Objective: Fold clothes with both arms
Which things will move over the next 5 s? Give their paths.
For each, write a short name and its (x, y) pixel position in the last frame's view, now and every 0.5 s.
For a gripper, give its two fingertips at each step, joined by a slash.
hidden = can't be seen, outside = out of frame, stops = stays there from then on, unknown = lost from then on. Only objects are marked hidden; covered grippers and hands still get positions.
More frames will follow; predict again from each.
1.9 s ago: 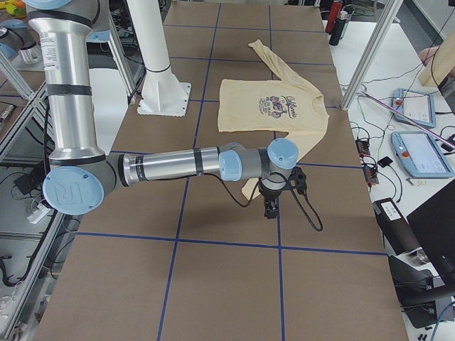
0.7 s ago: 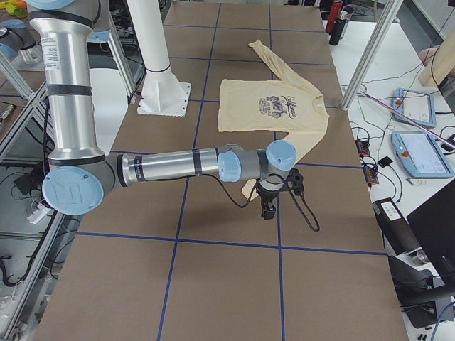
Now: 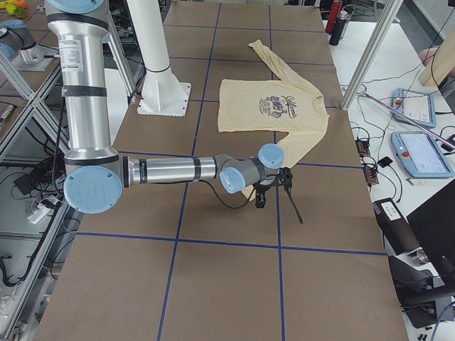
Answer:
pale yellow long-sleeve shirt: (279, 111) (279, 111) (279, 111) (279, 111) (279, 111) (279, 110) (279, 110) (278, 109) (278, 107) (277, 104) (276, 101)
robot's right gripper: (256, 185)/(257, 204) (256, 181)/(254, 200) (255, 185)/(252, 204) (253, 189)/(251, 205) (251, 191)/(249, 204) (250, 196)/(249, 199) (249, 190)/(249, 190) (263, 150)/(263, 150) (278, 108)/(278, 108) (282, 84)/(282, 85) (285, 64)/(285, 64)

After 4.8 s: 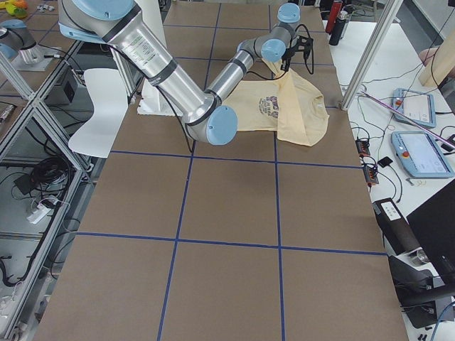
robot's left gripper: outside outside outside outside outside outside/(265, 4) (264, 18)/(259, 22) (261, 29)/(256, 33) (261, 35)/(257, 38) (261, 38)/(258, 41) (260, 41)/(258, 42)
robot's right gripper: (286, 72)/(286, 72) (282, 54)/(282, 54) (267, 56)/(267, 56) (268, 57)/(268, 58) (275, 44)/(273, 54) (284, 48)/(279, 62) (282, 78)/(276, 93) (278, 104)/(273, 120) (278, 116)/(272, 133) stops

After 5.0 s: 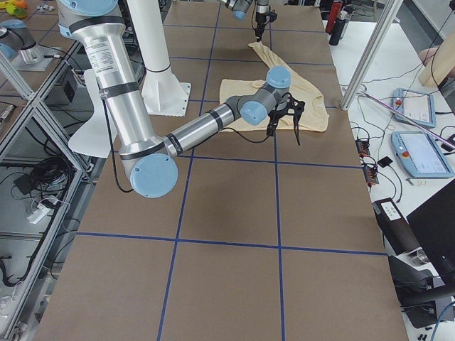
robot's left gripper: (260, 41)/(258, 42) (259, 42)/(259, 42) (265, 39)/(265, 39) (284, 39)/(284, 39) (298, 46)/(298, 46) (303, 69)/(303, 69) (304, 79)/(304, 79) (303, 83)/(303, 83) (301, 85)/(303, 85) (291, 75)/(295, 74) (276, 62)/(279, 61)
robot's right gripper: (278, 118)/(272, 135) (278, 117)/(271, 134) (277, 125)/(271, 142) (278, 142)/(273, 160) (278, 153)/(274, 172) (279, 156)/(275, 174) (280, 160)/(276, 178) (280, 161)/(276, 180) (281, 160)/(277, 179) (277, 148)/(272, 166) (258, 125)/(248, 140)

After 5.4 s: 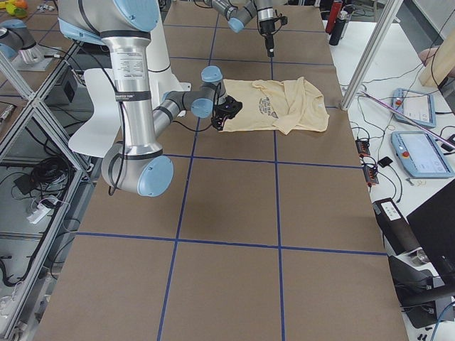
robot's left gripper: (271, 57)/(272, 58) (270, 57)/(272, 58) (270, 57)/(271, 58) (269, 58)/(271, 59) (269, 58)/(271, 59) (269, 58)/(271, 59) (269, 58)/(271, 59) (260, 62)/(264, 62) (239, 72)/(244, 74) (226, 77)/(230, 80) (222, 80)/(225, 83)
robot's right gripper: (234, 118)/(223, 130) (218, 119)/(207, 131) (222, 120)/(211, 131) (225, 122)/(214, 133) (225, 123)/(216, 133) (225, 125)/(217, 133) (222, 128)/(222, 129) (217, 126)/(217, 126) (213, 125)/(213, 125) stops

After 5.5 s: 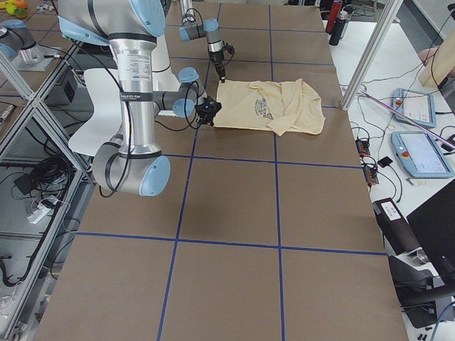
pale yellow long-sleeve shirt: (269, 107) (264, 104) (260, 102) (263, 101) (268, 102) (273, 103) (277, 104) stops
robot's left gripper: (222, 81)/(224, 83) (222, 81)/(223, 81) (213, 67)/(213, 67) (220, 56)/(220, 56) (246, 55)/(247, 55) (262, 56)/(263, 56) (274, 60)/(274, 60) (286, 67)/(286, 67) (291, 70)/(291, 71) (293, 72)/(293, 72) (292, 72)/(294, 73)
robot's right gripper: (212, 125)/(212, 125) (213, 125)/(212, 125) (208, 120)/(208, 120) (214, 109)/(214, 109) (246, 105)/(246, 106) (273, 106)/(273, 106) (289, 113)/(289, 113) (298, 119)/(298, 119) (300, 123)/(300, 123) stops

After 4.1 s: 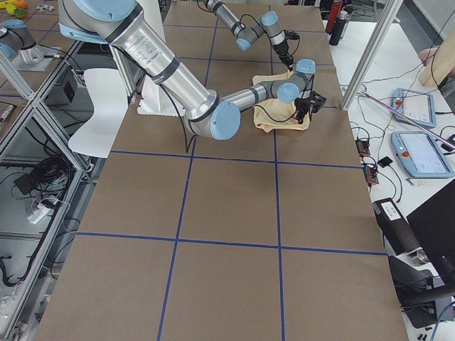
robot's right gripper: (300, 123)/(300, 123) (301, 124)/(301, 124) (303, 121)/(300, 124) (305, 112)/(296, 122) (286, 116)/(275, 127) (267, 114)/(259, 126) (259, 116)/(252, 126) (256, 121)/(254, 124) (256, 122)/(256, 122) (257, 120)/(257, 120) (249, 121)/(249, 121)

